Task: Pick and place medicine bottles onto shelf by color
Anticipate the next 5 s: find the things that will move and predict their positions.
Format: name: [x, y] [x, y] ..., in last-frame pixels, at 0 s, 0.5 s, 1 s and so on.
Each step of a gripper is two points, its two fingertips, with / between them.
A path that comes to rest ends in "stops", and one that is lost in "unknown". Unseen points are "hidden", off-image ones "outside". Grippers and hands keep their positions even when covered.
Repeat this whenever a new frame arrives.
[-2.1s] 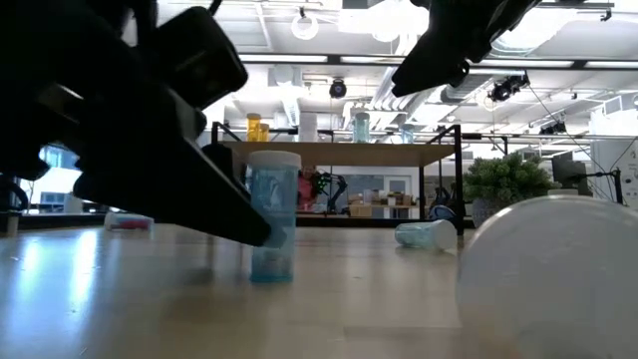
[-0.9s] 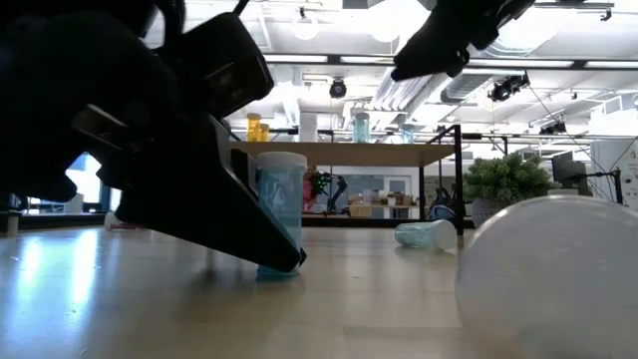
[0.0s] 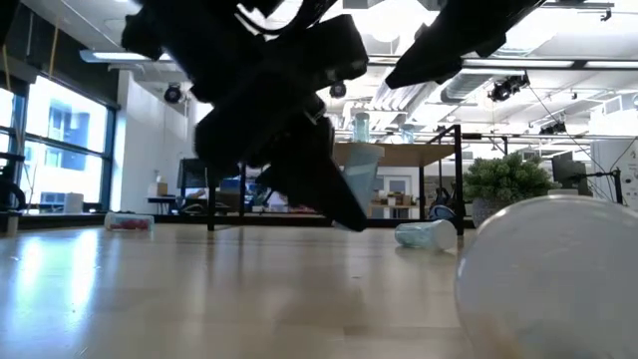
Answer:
blue medicine bottle with white cap: [358, 186] [383, 157] [408, 120] [417, 111] [424, 105] [425, 104] [425, 97] [419, 65] [412, 32] [408, 17] [415, 70]
robot's left gripper: [365, 221]/[366, 227] [385, 190]/[389, 195] [419, 149]/[427, 149] [427, 138]/[435, 138] [431, 134]/[440, 133] [431, 133]/[441, 132] [422, 137]/[440, 137] [361, 122]/[369, 122] [335, 161]/[342, 167] [320, 134]/[329, 132] [321, 99]/[324, 86]
robot's right gripper: [396, 72]/[387, 86] [393, 64]/[384, 78] [419, 63]/[402, 78] [421, 72]/[404, 84] [421, 74]/[407, 84] [420, 76]/[409, 84] [421, 78]/[410, 85] [424, 72]/[417, 78] [407, 12]/[408, 20] outside [409, 55]/[415, 60]

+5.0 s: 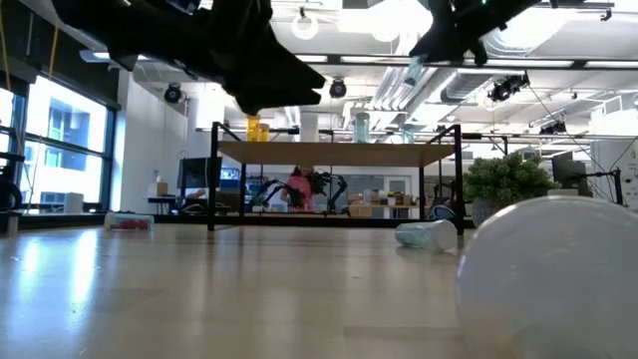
blue medicine bottle with white cap: [415, 70] [414, 90] [413, 110] [412, 130] stops
robot's right gripper: [409, 55]/[415, 60] [405, 84]/[411, 89] [401, 116]/[407, 118] [405, 124]/[412, 126] [405, 124]/[412, 126] [405, 124]/[412, 126] [406, 123]/[413, 126] [405, 124]/[415, 127] [407, 112]/[417, 116] [449, 100]/[458, 105] [505, 111]/[507, 116]

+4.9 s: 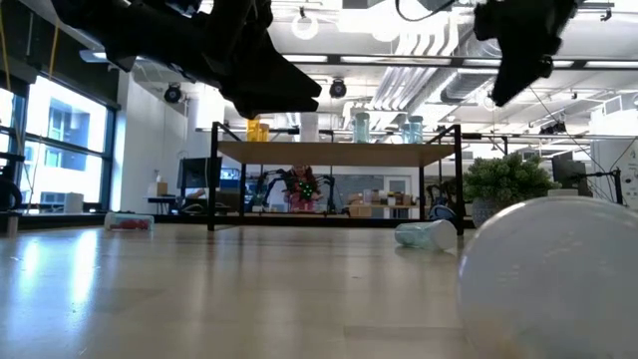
orange medicine bottle with white cap: [562, 220] [562, 220] [562, 220] [562, 220] [562, 220] [562, 220] [562, 220] hidden hidden hidden [486, 234]
robot's right gripper: [492, 100]/[495, 106] [546, 132]/[548, 141] [571, 132]/[573, 144] [589, 152]/[596, 162] [602, 193]/[611, 198] [573, 217]/[588, 217] [559, 237]/[580, 235] [550, 243]/[570, 240] [557, 242]/[564, 241] [535, 208]/[542, 208] [498, 176]/[502, 175]

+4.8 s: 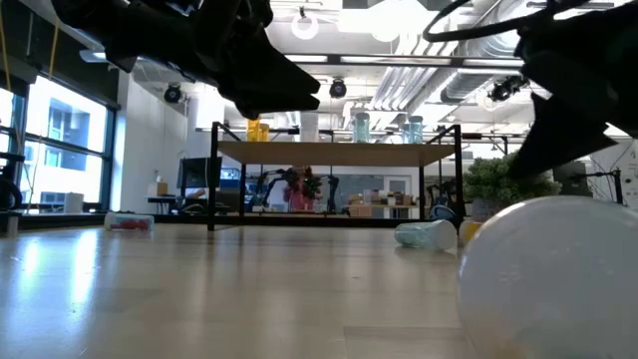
orange medicine bottle with white cap: [486, 234] [486, 234] [486, 234] [486, 234] [487, 234] [481, 205] [435, 98] [388, 30] [368, 21] [352, 21] [339, 47]
robot's left gripper: [319, 105]/[320, 92] [319, 105]/[320, 92] [319, 106]/[319, 93] [319, 106]/[319, 93] [319, 106]/[319, 93] [314, 118]/[314, 105] [312, 120]/[313, 108] [325, 87]/[323, 66] [333, 37]/[328, 10] [306, 23]/outside outside
robot's right gripper: [508, 177]/[513, 177] [483, 171]/[489, 167] [499, 205]/[503, 201] [495, 220]/[501, 216] [497, 247]/[505, 243] [495, 238]/[498, 237] [436, 107]/[438, 112] [383, 33]/[384, 39] [346, 20]/[348, 27] [348, 32]/[350, 41] [329, 67]/[332, 73]

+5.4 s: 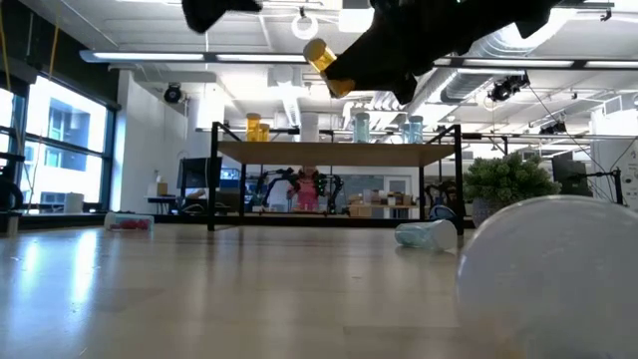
orange medicine bottle with white cap: [329, 68] [332, 53] [330, 43] [327, 35] [325, 27] [323, 24] [323, 25] [302, 48] [277, 76] [253, 102] [246, 117]
robot's left gripper: [261, 9]/outside [300, 58]/[301, 27] [312, 42]/[312, 6] [319, 32]/outside [321, 25]/outside [321, 25]/outside [321, 22]/[322, 4] [315, 38]/[317, 23] [283, 64]/[288, 57] [246, 100]/[252, 98] [243, 105]/[250, 103]
robot's right gripper: [326, 77]/[328, 85] [332, 62]/[331, 71] [329, 51]/[328, 62] [322, 35]/[322, 46] [322, 35]/[322, 46] [320, 31]/[320, 42] [320, 33]/[320, 44] [327, 33]/[328, 55] [368, 49]/[365, 67] [373, 59]/[370, 77] [372, 59]/[369, 77]

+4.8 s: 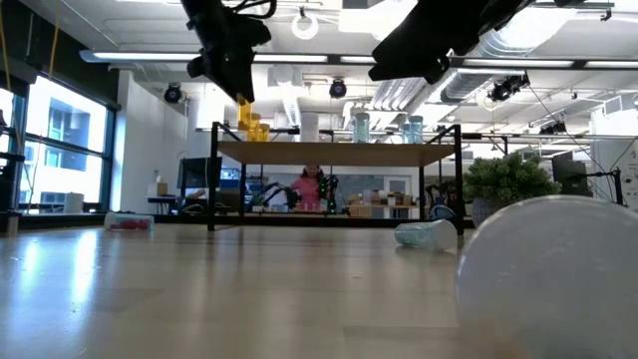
orange medicine bottle with white cap: [244, 112] [248, 125] [250, 126] [256, 124] [257, 124] [253, 125] stops
robot's left gripper: [242, 104]/[249, 102] [246, 117]/[253, 116] [247, 118]/[255, 117] [253, 116]/[261, 115] [253, 118]/[260, 115] [249, 120]/[256, 117] [247, 121]/[256, 117] [252, 114]/[266, 107] [252, 88]/[265, 79] [221, 78]/[230, 69] [160, 117]/[165, 113]
robot's right gripper: [373, 60]/[369, 77] [372, 60]/[369, 77] [372, 60]/[369, 77] [372, 60]/[369, 77] [373, 60]/[369, 77] [373, 61]/[370, 78] [373, 61]/[370, 78] [373, 61]/[370, 78] [381, 74]/[378, 90] [391, 90]/[389, 105] [395, 95]/[393, 110]

